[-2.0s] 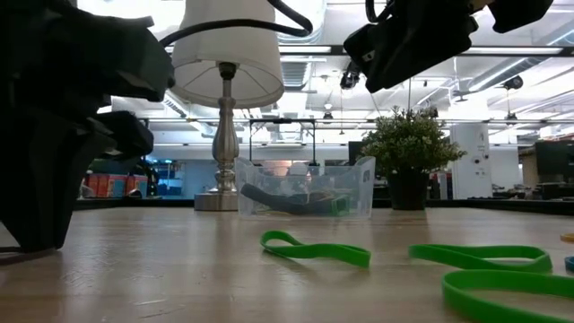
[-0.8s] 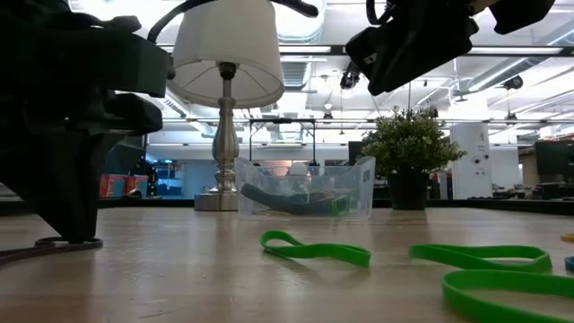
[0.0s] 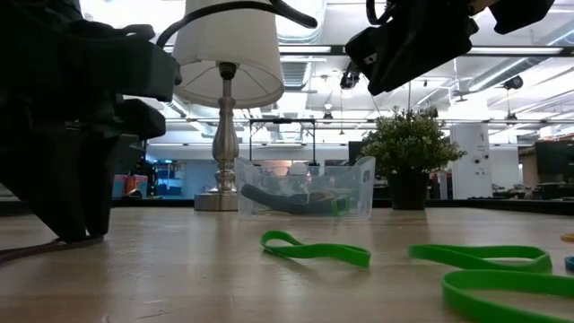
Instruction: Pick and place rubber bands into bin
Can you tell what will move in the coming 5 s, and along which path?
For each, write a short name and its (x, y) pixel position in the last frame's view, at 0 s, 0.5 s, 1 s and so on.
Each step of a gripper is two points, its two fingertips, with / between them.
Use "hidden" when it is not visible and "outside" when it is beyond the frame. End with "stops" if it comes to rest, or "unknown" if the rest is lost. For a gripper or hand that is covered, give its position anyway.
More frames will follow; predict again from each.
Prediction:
dark purple rubber band: (41, 249) (39, 249) (48, 243) (92, 219) (187, 170) (271, 117) (288, 144) (283, 168) (279, 193) (276, 201) (276, 201)
robot's left gripper: (85, 248)/(67, 256) (73, 261)/(72, 262) (92, 227)/(92, 227) (154, 169)/(154, 169) (219, 102)/(219, 102) (269, 62)/(269, 62) (284, 94)/(284, 94) (280, 129)/(280, 129) (277, 131)/(277, 134) (264, 109)/(259, 112) (207, 62)/(196, 65)
robot's right gripper: (383, 89)/(374, 92) (383, 89)/(373, 92) (382, 90)/(373, 93) (373, 91)/(365, 94) (378, 87)/(372, 89) (387, 93)/(380, 94) (391, 98)/(384, 100) (391, 98)/(384, 100) (399, 117)/(392, 119) (437, 133)/(423, 137) (425, 196)/(409, 200)

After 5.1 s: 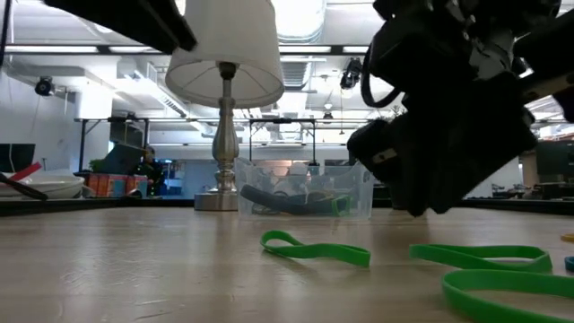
green rubber band: (482, 257) (480, 257) (481, 257) (488, 258) (436, 194) (344, 116) (322, 125) (319, 153) (323, 193) stops
robot's left gripper: (194, 48)/(180, 49) (164, 14)/(147, 17) (164, 13)/(146, 16) (164, 13)/(146, 16) (164, 13)/(146, 16) (164, 13)/(146, 16) (163, 14)/(146, 16) (163, 14)/(146, 17) (163, 14)/(146, 17) (97, 81)/(73, 81) outside
robot's right gripper: (430, 209)/(414, 212) (438, 242)/(419, 244) (435, 263)/(416, 263) (436, 269)/(434, 269) (395, 155)/(395, 155) (329, 90)/(329, 90) (312, 113)/(312, 113) (314, 138)/(314, 138) (320, 150)/(321, 147) (327, 119)/(326, 115) (365, 32)/(357, 34)

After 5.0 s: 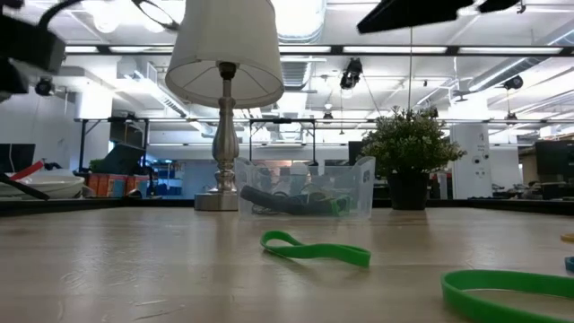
thin yellow rubber band: hidden hidden hidden hidden hidden hidden (47, 173) (123, 140) (219, 99) (268, 103) (281, 143)
robot's left gripper: outside outside outside outside outside outside (20, 153)/(20, 153) (145, 51)/(145, 51) (205, 22)/(205, 22) (265, 42)/(265, 42) (279, 93)/(279, 93)
robot's right gripper: (365, 32)/(357, 34) (387, 9)/(376, 10) (386, 9)/(376, 11) (386, 10)/(377, 12) (386, 11)/(378, 12) (385, 10)/(378, 12) (385, 9)/(378, 10) (385, 9)/(378, 10) (384, 9)/(378, 10) (384, 9)/(378, 10) (387, 14)/(380, 15)

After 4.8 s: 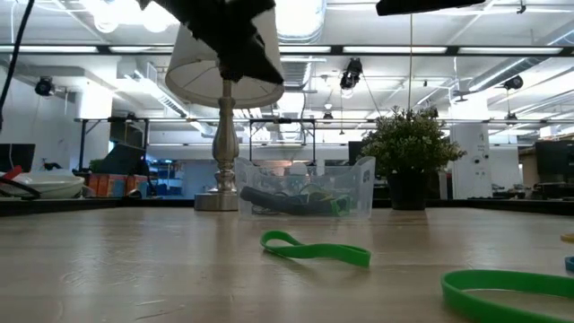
thin yellow rubber band: (280, 129) (283, 164) (287, 186) (289, 195) stops
yellow rubber band: (569, 239) (569, 239) (569, 239) (569, 239) (569, 238) (569, 238) (541, 221) (495, 193) (449, 165) (364, 96) (309, 101)
robot's left gripper: (277, 72)/(277, 72) (280, 122)/(280, 122) (279, 133)/(280, 139) (265, 105)/(264, 110) (247, 91)/(241, 95) (241, 85)/(233, 89) (234, 90)/(227, 93) (220, 79)/(210, 80) (195, 30)/(180, 26) outside outside
robot's right gripper: (385, 11)/(379, 12) (387, 15)/(381, 17) (411, 54)/(404, 55) (516, 121)/(506, 123) (572, 201)/(559, 200) outside outside outside (460, 155)/(460, 155) (375, 52)/(375, 52) (319, 58)/(319, 58)

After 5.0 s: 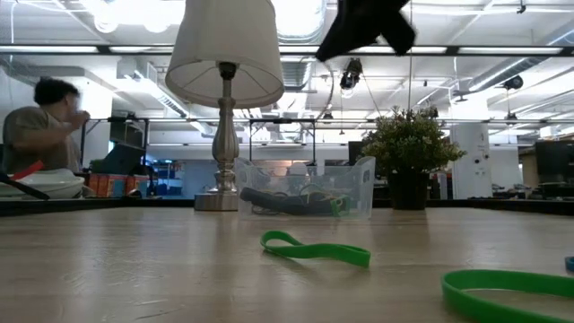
yellow rubber band: (309, 101) (312, 160) (320, 183) (325, 196) stops
twisted green rubber band: (315, 249) (315, 249) (315, 249) (315, 249) (315, 249) (315, 249) (315, 249) (311, 251) (301, 238) (292, 147) (292, 78)
robot's left gripper: outside outside outside (139, 44)/(108, 44) (178, 85)/(149, 81) (244, 146)/(220, 149) (294, 216)/(276, 222) (279, 233)/(263, 237) (261, 241)/(260, 241) (277, 139)/(277, 139) (289, 33)/(289, 33)
robot's right gripper: (319, 58)/(319, 58) (310, 117)/(310, 117) (312, 129)/(312, 130) (316, 101)/(311, 108) (391, 29)/(371, 49) outside outside outside outside/(548, 39) (572, 137)/(533, 144) (508, 171)/(453, 177)

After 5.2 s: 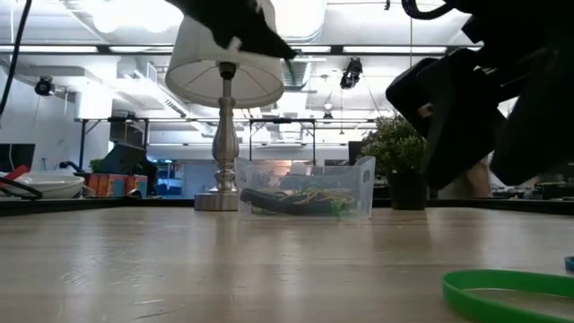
twisted green rubber band: (294, 71) (296, 114) (297, 157) (298, 183) stops
wide green rubber band: (520, 297) (519, 297) (519, 297) (513, 288) (495, 260) (334, 74) (303, 126) (314, 176) (317, 184) stops
robot's left gripper: (289, 49)/(289, 49) (288, 133)/(288, 133) (280, 136)/(281, 138) (279, 123)/(282, 130) (273, 39)/(276, 43) outside outside outside outside outside outside
robot's right gripper: (495, 179)/(433, 185) (504, 171)/(432, 181) outside/(449, 294) (502, 309)/(464, 295) (422, 225)/(422, 225) (321, 65)/(321, 65) (301, 100)/(301, 100) (310, 164)/(310, 164) (313, 167)/(312, 163) (345, 89)/(341, 91) outside/(552, 8)

